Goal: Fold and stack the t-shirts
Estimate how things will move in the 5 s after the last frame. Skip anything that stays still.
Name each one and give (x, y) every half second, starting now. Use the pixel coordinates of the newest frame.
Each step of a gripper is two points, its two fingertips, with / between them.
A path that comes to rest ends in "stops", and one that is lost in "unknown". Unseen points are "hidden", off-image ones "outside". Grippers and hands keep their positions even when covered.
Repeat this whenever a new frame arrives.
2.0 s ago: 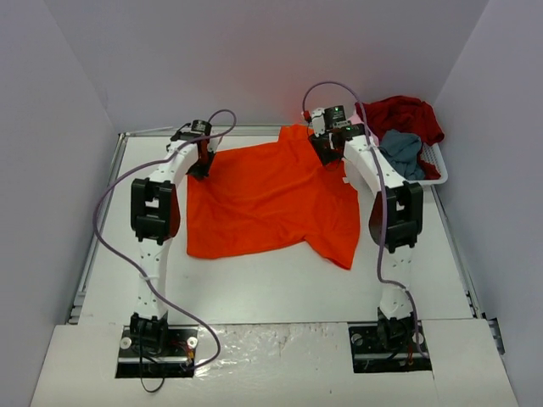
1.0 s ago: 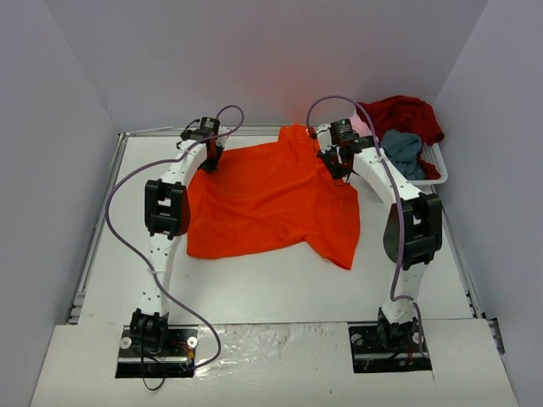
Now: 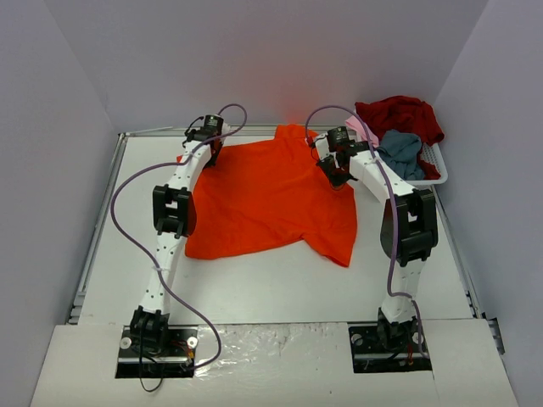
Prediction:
robot's left gripper: (203, 165)/(204, 165) (211, 153)/(212, 153) (189, 139)/(201, 148) (162, 150)/(176, 159) (166, 209)/(170, 212) (157, 216)/(161, 219) (154, 218)/(159, 220) (156, 218)/(161, 221) stops
robot's right gripper: (335, 185)/(335, 185) (338, 188)/(338, 188) (337, 186)/(339, 185) (341, 197)/(346, 194) (337, 237)/(345, 227) (343, 254)/(349, 243) (333, 259)/(338, 249) (328, 255)/(332, 248) (328, 244)/(328, 243) (334, 238)/(334, 238) (339, 235)/(339, 235)

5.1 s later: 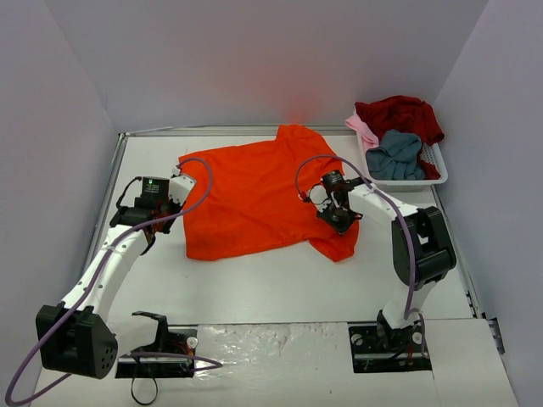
robot's right gripper: (339, 234)/(339, 234) (338, 230)/(338, 230) (335, 215)/(339, 211) (333, 225)/(337, 221) (332, 242)/(336, 239) (329, 247)/(332, 245) (328, 243)/(331, 241) (326, 239)/(329, 236) (325, 239)/(328, 236) (325, 236)/(325, 236) (325, 234)/(325, 234)

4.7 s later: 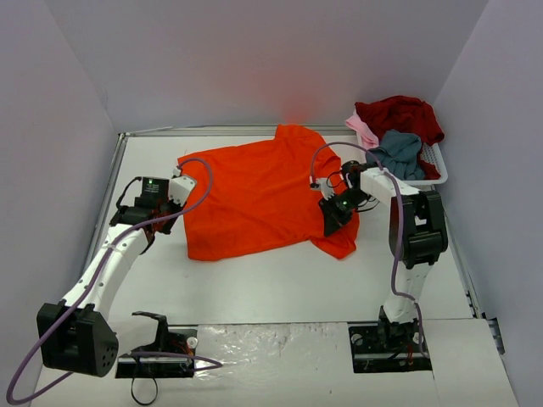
robot's right gripper: (325, 236)/(325, 236) (326, 232)/(326, 232) (322, 247)/(322, 247) (320, 254)/(321, 253) (322, 255)/(325, 251) (324, 260)/(327, 255) (326, 257)/(329, 252) (324, 261)/(327, 256) (325, 265)/(328, 260) (323, 266)/(326, 261) (318, 266)/(320, 261)

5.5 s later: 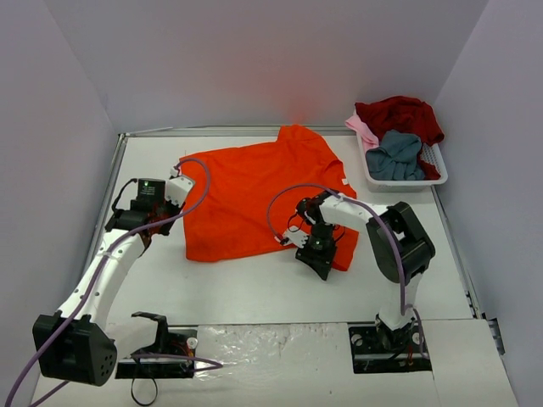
robot's left gripper: (159, 222)/(164, 225) (159, 223)/(165, 226) (173, 232)/(175, 233) (182, 243)/(185, 248) (193, 251)/(197, 259) (193, 254)/(197, 262) (192, 257)/(195, 264) (192, 258)/(192, 258) (190, 248)/(190, 248) (185, 245)/(185, 245) (195, 248)/(195, 248)
robot's right gripper: (323, 278)/(325, 273) (332, 276)/(334, 270) (336, 252)/(337, 248) (347, 238)/(350, 234) (344, 235)/(348, 232) (343, 236)/(348, 232) (344, 236)/(348, 232) (345, 238)/(350, 234) (350, 240)/(356, 235) (352, 260)/(357, 253) (347, 258)/(350, 250)

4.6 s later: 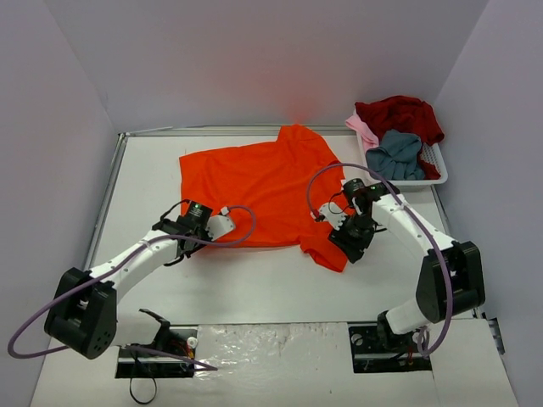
robot's left gripper: (186, 245)/(186, 245) (196, 249)/(196, 249) (193, 251)/(193, 251) (191, 252)/(191, 252) (191, 253)/(191, 253) (192, 254)/(192, 254) (192, 254)/(192, 254) (191, 253)/(191, 253) (185, 249)/(185, 249) (178, 256)/(178, 256) (177, 258)/(177, 258)
robot's right gripper: (351, 260)/(355, 253) (347, 257)/(350, 248) (350, 261)/(352, 252) (344, 264)/(345, 255) (338, 273)/(339, 264) (337, 273)/(338, 264) (338, 269)/(338, 266) (339, 266)/(339, 266) (339, 263)/(339, 263) (341, 270)/(341, 270) (338, 260)/(338, 260)

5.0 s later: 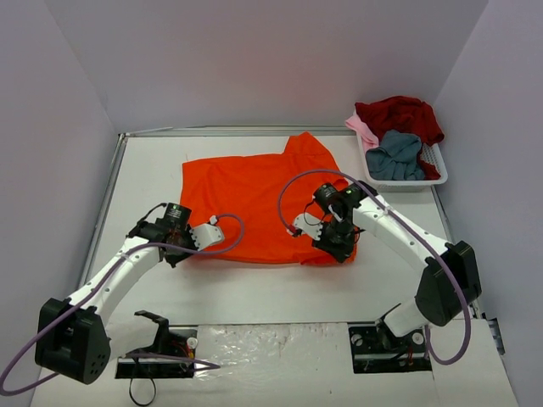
orange t-shirt: (269, 202) (270, 200) (270, 198) (270, 196) (271, 194) (270, 193) stops
robot's left gripper: (177, 258)/(177, 258) (177, 255)/(177, 255) (174, 241)/(174, 241) (176, 231)/(176, 231) (179, 224)/(179, 224) (178, 218)/(178, 218) (181, 215)/(181, 215) (182, 215)/(183, 217) (179, 211)/(180, 214) (182, 233)/(184, 237) (182, 241)/(185, 245)
robot's right gripper: (338, 260)/(338, 260) (337, 241)/(337, 241) (334, 221)/(334, 221) (330, 208)/(330, 208) (329, 193)/(329, 193) (323, 186)/(323, 186) (326, 184)/(326, 184) (320, 177)/(322, 173) (324, 183)/(328, 178) (339, 195)/(344, 190) (339, 201)/(343, 197)

